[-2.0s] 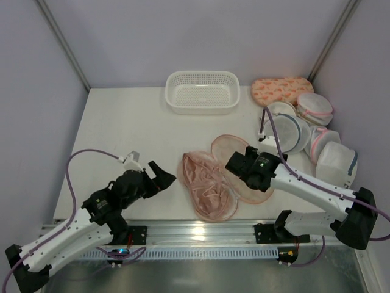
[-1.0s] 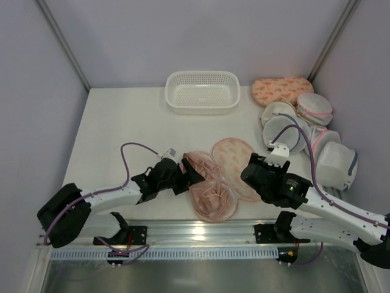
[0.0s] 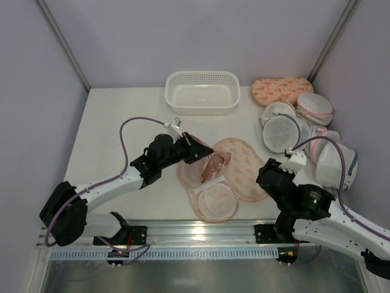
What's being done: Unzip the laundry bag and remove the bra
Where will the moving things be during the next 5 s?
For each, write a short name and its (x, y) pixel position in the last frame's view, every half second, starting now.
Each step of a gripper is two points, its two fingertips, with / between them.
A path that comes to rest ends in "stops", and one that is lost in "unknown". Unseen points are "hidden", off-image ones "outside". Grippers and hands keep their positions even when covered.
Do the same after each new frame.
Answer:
pink satin bra: (210, 161) (212, 104) (207, 73) (196, 92) (193, 95) stops
peach patterned laundry bag: (223, 179) (223, 179) (223, 179) (223, 179) (223, 179) (223, 179) (222, 178) (215, 176) (211, 176) (194, 179) (178, 186)
robot's left gripper: (212, 150)/(212, 150) (209, 88)/(209, 88) (200, 58)/(200, 58) (192, 84)/(194, 70) (176, 74)/(187, 59) (172, 150)/(188, 140) (164, 164)/(178, 157) (158, 175)/(172, 168) (156, 179)/(170, 172) (148, 181)/(162, 173) (143, 185)/(158, 176)
robot's right gripper: (260, 169)/(274, 173) (261, 170)/(275, 174) (256, 173)/(269, 176) (252, 176)/(266, 179) (252, 176)/(266, 179) (250, 176)/(270, 181) (264, 177)/(278, 191) (261, 183)/(262, 184) (250, 172)/(251, 172) (194, 186)/(194, 186) (171, 220)/(175, 213)

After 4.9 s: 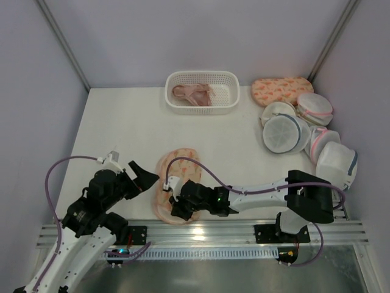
peach patterned laundry bag: (178, 186) (178, 186) (178, 186) (181, 186) (176, 173) (157, 143) (133, 115) (121, 108) stops
robot's left gripper: (143, 184)/(158, 176) (144, 184)/(159, 176) (151, 188)/(170, 182) (160, 185)/(177, 181) (171, 177)/(171, 177) (141, 139)/(142, 139) (122, 115)/(122, 115) (111, 111)/(111, 110) (108, 118)/(103, 100) (125, 122)/(128, 105) (182, 173)/(193, 171)
robot's right gripper: (172, 213)/(172, 213) (173, 225)/(182, 205) (191, 205)/(204, 187) (196, 205)/(209, 188) (200, 204)/(213, 188) (203, 204)/(217, 189) (207, 206)/(220, 191) (207, 208)/(220, 193) (206, 211)/(219, 197) (213, 194)/(231, 182) (232, 169)/(255, 170)

